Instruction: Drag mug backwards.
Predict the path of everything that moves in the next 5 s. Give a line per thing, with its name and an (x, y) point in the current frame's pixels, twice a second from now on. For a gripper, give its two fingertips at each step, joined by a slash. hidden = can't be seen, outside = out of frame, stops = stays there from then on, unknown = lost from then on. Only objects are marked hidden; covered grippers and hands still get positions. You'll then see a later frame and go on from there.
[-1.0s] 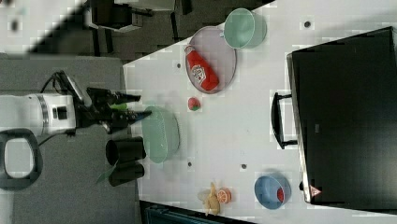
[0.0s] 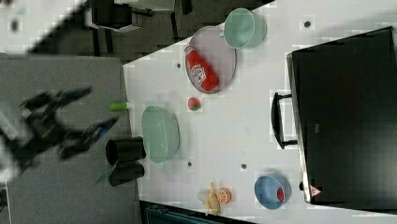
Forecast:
green mug: (245, 28) (245, 28) (245, 28) (246, 32) (248, 39) (249, 46) (249, 53) (250, 67) (251, 85) (251, 104) (253, 120)
robot gripper: (91, 90)/(118, 118) (148, 71)/(166, 99) (204, 52)/(214, 80) (240, 43)/(246, 68) (249, 47)/(256, 66) (251, 55)/(258, 70) (252, 64)/(258, 75) (253, 80)/(257, 89) (254, 101)/(256, 108) (254, 121)/(254, 126) (254, 137)/(253, 143)

